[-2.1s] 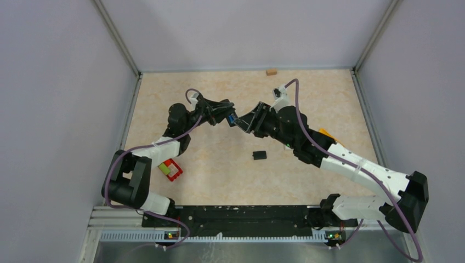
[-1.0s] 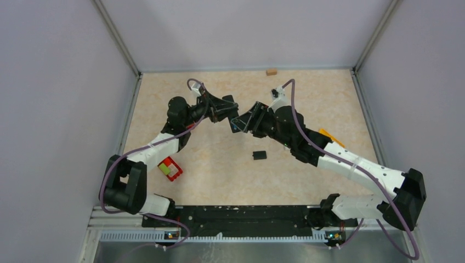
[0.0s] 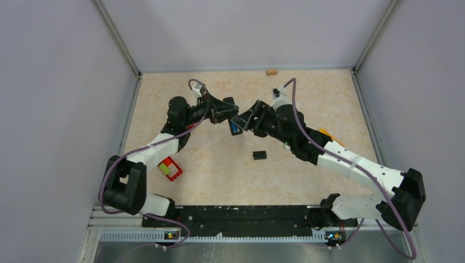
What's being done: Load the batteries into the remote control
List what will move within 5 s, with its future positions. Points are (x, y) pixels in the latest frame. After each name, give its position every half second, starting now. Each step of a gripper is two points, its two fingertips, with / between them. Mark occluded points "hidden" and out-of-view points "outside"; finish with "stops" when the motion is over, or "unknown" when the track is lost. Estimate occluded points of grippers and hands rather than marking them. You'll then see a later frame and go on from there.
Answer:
black remote control: (232, 116) (233, 113) (233, 112) (230, 112) (229, 113) (230, 115) (229, 116) (228, 116) (226, 117) (222, 120) (215, 119)
robot's left gripper: (238, 108)/(238, 107) (239, 105)/(239, 103) (240, 105)/(239, 103) (237, 105)/(237, 103) (234, 105)/(234, 103) (236, 106)/(236, 106) (237, 109)/(237, 109) (236, 107)/(236, 107) (232, 106)/(232, 105) (228, 116)/(227, 116) (226, 119)/(227, 119)
robot's right gripper: (233, 119)/(244, 123) (237, 124)/(243, 125) (239, 124)/(240, 125) (239, 128)/(240, 129) (236, 128)/(239, 130) (242, 121)/(252, 123) (230, 129)/(237, 127) (227, 126)/(232, 124) (221, 126)/(221, 126) (221, 138)/(221, 138) (221, 139)/(221, 137)

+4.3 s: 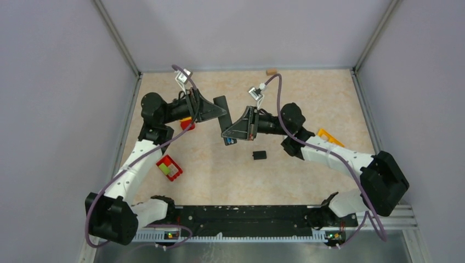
black remote control: (225, 121) (217, 119) (210, 118) (200, 117) (188, 118) (188, 117) (189, 117) (193, 119) (194, 119) (201, 122) (212, 126)
robot's left gripper: (227, 111)/(227, 111) (227, 119)/(227, 119) (220, 108)/(221, 108) (196, 110)/(198, 109) (185, 111)/(187, 109) (185, 111)/(187, 109) (186, 111)/(188, 110) (193, 111)/(195, 110) (193, 111)/(195, 110) (194, 112)/(195, 111) (205, 117)/(207, 116)
robot's right gripper: (221, 133)/(221, 133) (220, 139)/(220, 139) (237, 124)/(243, 119) (256, 145)/(266, 136) (259, 158)/(265, 146) (261, 161)/(264, 149) (258, 154)/(259, 150) (256, 160)/(262, 145) (257, 157)/(261, 147) (259, 153)/(262, 147) (255, 146)/(259, 140)

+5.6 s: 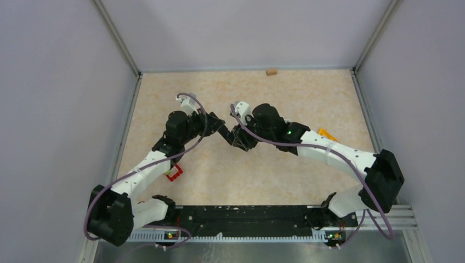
black remote control: (222, 129) (222, 128) (222, 129) (222, 129) (223, 129) (222, 128) (222, 128) (222, 127) (221, 124) (220, 121) (218, 116)
small black battery cover: hidden hidden (230, 138) (230, 138) (230, 138) (229, 137) (228, 137) (227, 135) (227, 133) (227, 130) (227, 126)
robot's left gripper: (222, 122)/(224, 121) (222, 119)/(223, 119) (222, 121)/(224, 121) (223, 121)/(224, 121) (224, 120)/(225, 120) (224, 121)/(226, 121) (224, 122)/(226, 121) (225, 121)/(227, 120) (230, 123)/(231, 122) (222, 114)/(223, 113) (220, 108)/(220, 107)
robot's right gripper: (234, 144)/(238, 138) (232, 143)/(236, 138) (231, 142)/(235, 136) (230, 142)/(235, 137) (229, 142)/(234, 136) (228, 143)/(233, 137) (226, 142)/(231, 137) (226, 140)/(231, 136) (222, 138)/(230, 131) (226, 138)/(242, 127) (229, 126)/(236, 127)

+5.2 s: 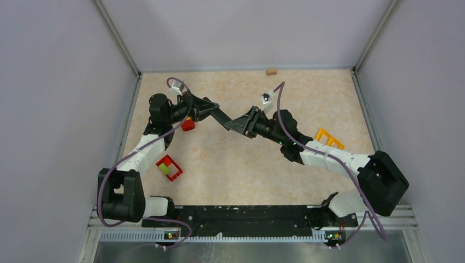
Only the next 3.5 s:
black remote control: (217, 114) (217, 114) (218, 120) (217, 123) (249, 131) (277, 139) stops
small black battery cover: (227, 124) (225, 125) (224, 134) (222, 137) hidden hidden (278, 147) (276, 147)
robot's left gripper: (219, 106)/(219, 105) (218, 106)/(218, 105) (222, 114)/(222, 113) (221, 115)/(221, 114) (196, 117)/(210, 110) (182, 122)/(199, 114) (184, 119)/(201, 112) (173, 116)/(192, 110)
robot's right gripper: (226, 124)/(228, 125) (222, 121)/(224, 122) (225, 134)/(229, 129) (218, 131)/(218, 130) (240, 131)/(241, 131) (279, 140)/(280, 140) (271, 142)/(280, 140) (277, 124)/(294, 124)

